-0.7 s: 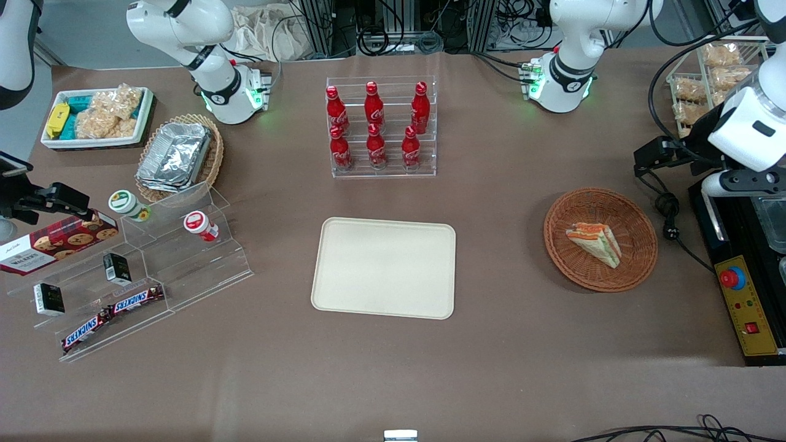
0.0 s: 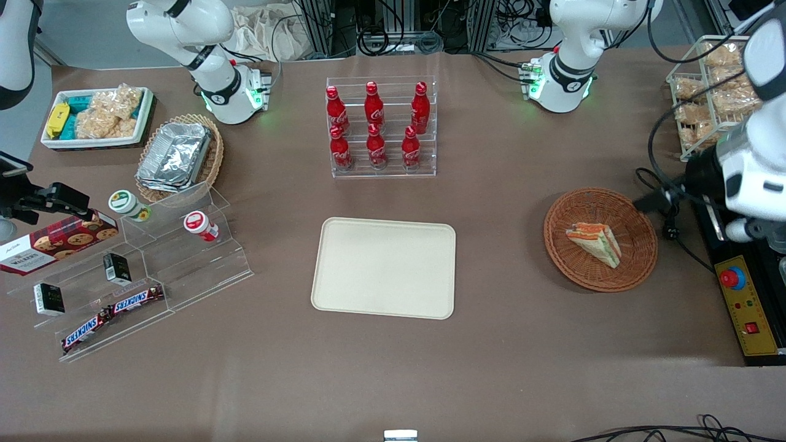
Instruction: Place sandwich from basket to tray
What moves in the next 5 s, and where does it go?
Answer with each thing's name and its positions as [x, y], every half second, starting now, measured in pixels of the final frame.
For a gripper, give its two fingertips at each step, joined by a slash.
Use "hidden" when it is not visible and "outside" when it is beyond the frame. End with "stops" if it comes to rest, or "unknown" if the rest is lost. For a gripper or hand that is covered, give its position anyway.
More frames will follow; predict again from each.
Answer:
wrapped triangular sandwich: [596, 242] [596, 242] [596, 242] [596, 242] [596, 242] [581, 240] [556, 236] [530, 233] [465, 244] [440, 270] [439, 279]
gripper: [642, 213]/[679, 192] [610, 255]/[628, 226] [596, 263]/[609, 233] [598, 266]/[608, 237] [612, 250]/[625, 218] [595, 258]/[607, 229] [596, 253]/[602, 238] [562, 241]/[567, 235] [455, 235]/[463, 234] [434, 261]/[441, 261] [429, 274]/[454, 274]

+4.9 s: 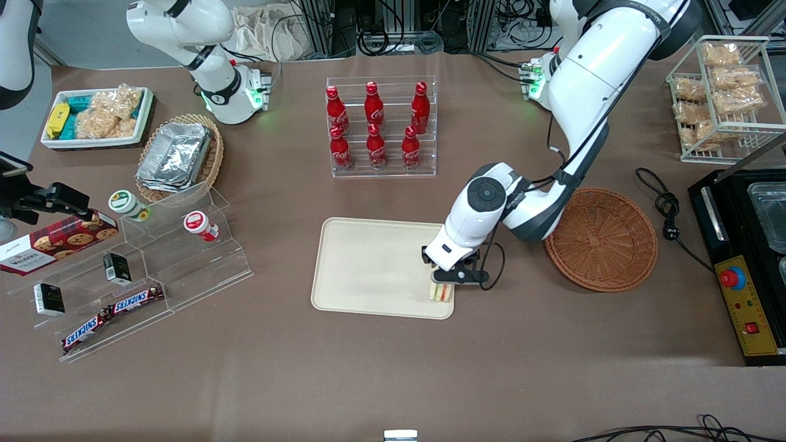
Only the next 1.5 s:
wrapped triangular sandwich: [441, 281] [435, 275] [430, 268] [425, 263]
gripper: [431, 270]/[448, 271] [457, 281]/[494, 273] [564, 239]/[607, 230] [651, 167]/[701, 162]

